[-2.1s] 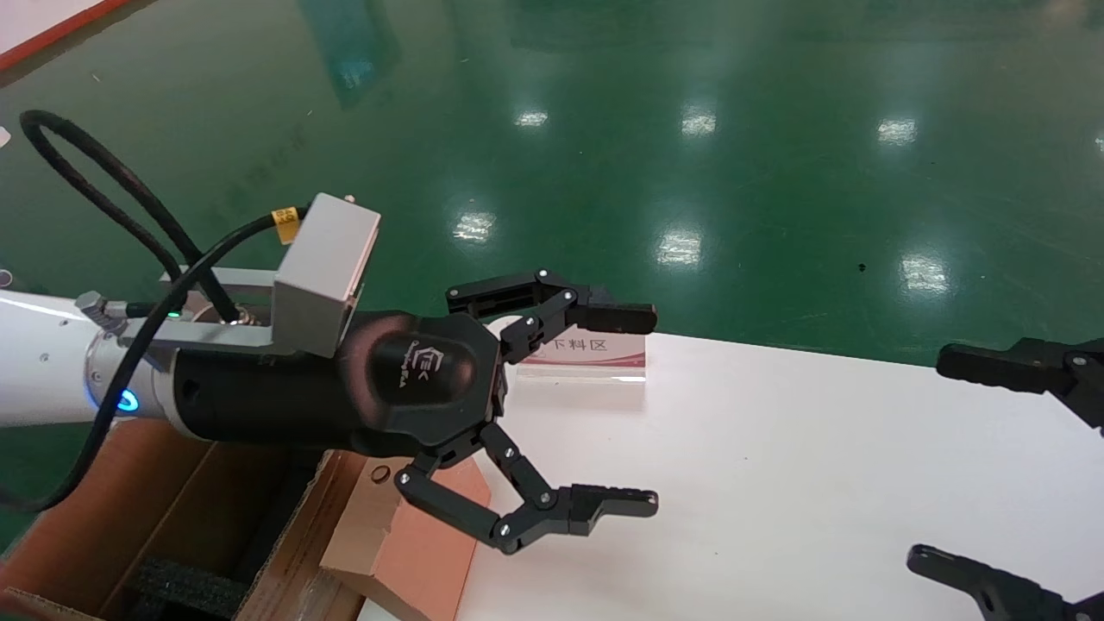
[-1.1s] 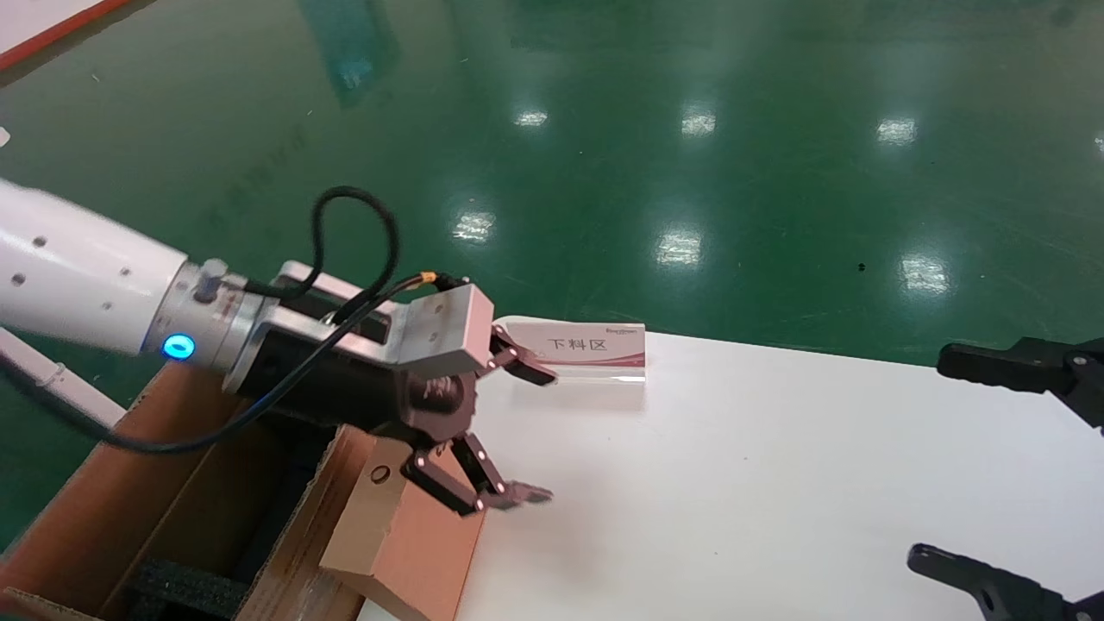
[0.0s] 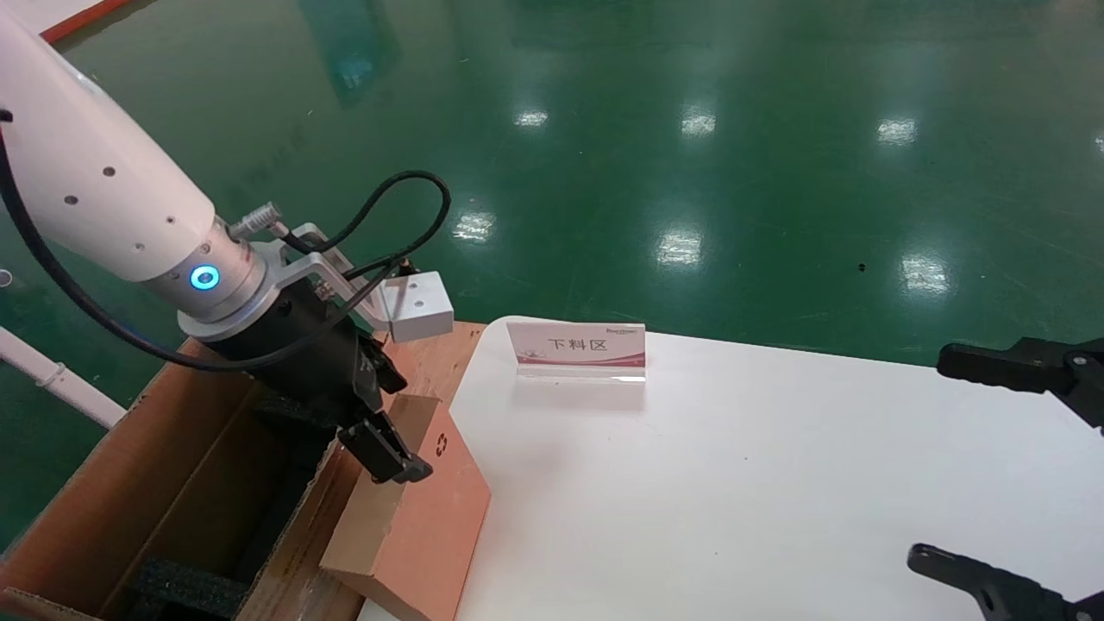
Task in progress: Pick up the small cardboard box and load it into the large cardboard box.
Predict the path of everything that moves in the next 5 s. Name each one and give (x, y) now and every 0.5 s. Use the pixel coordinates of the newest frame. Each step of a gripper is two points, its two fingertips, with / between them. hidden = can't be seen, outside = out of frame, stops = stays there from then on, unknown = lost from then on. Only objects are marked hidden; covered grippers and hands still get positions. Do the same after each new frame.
small cardboard box: (411, 514) (411, 514) (411, 514) (410, 514) (406, 514) (404, 514) (401, 516) (411, 478) (418, 300) (276, 197) (162, 293)
robot's left gripper: (450, 461)/(439, 384) (426, 450)/(405, 379) (427, 478)/(402, 408) (426, 507)/(402, 437) (418, 531)/(396, 460) (417, 533)/(396, 462) (417, 528)/(399, 467) (421, 507)/(411, 474) (438, 299)/(428, 283) (299, 138)/(288, 123) (188, 265)/(178, 251)
robot's right gripper: outside outside outside outside outside outside outside outside/(1095, 505) (1071, 576)/(1076, 538) (1071, 562)/(1073, 551) (1071, 567)/(1073, 546)

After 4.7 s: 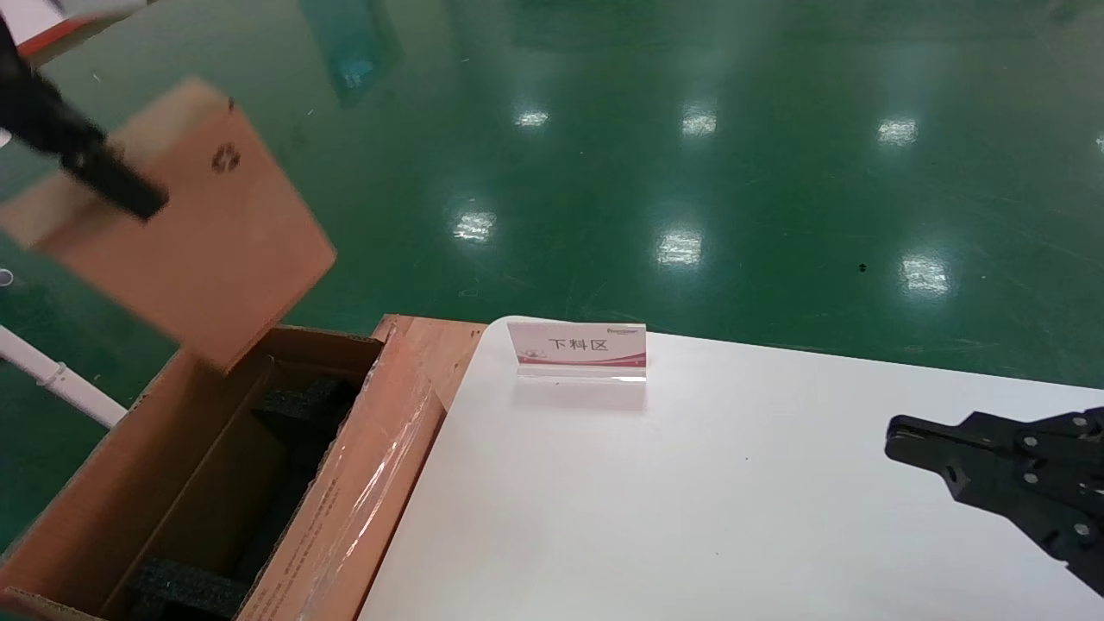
small cardboard box: (172, 223) (154, 355) (157, 410) (164, 433) (160, 432) (155, 426) (150, 447) (148, 459) (149, 466) (153, 469) (204, 483)
robot's left gripper: (224, 180)/(213, 165) (175, 319)/(165, 306) (179, 370)/(168, 359) (190, 393)/(179, 384) (186, 397)/(174, 389) (179, 392)/(167, 384) (170, 409)/(158, 402) (167, 421)/(155, 413) (166, 433)/(154, 426) (166, 436)/(152, 428) (173, 438)/(145, 422)
robot's right gripper: (1071, 562)/(1073, 551) (1071, 580)/(1077, 536) outside/(1100, 499) outside outside stops

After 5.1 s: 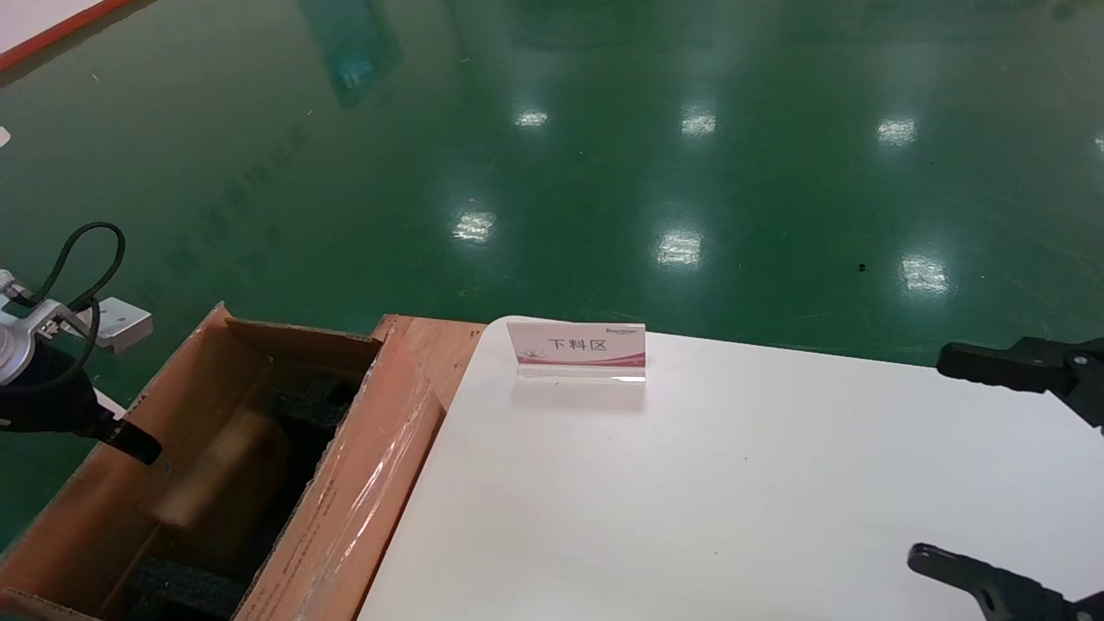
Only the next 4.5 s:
small cardboard box: (221, 488) (244, 520) stops
robot's left gripper: (178, 433)/(146, 415) (266, 325)/(219, 292) (366, 261)/(322, 213) (503, 326)/(474, 262) (616, 405)/(599, 316) (674, 472)/(669, 342) (651, 496)/(651, 335) (648, 497)/(649, 334) stops

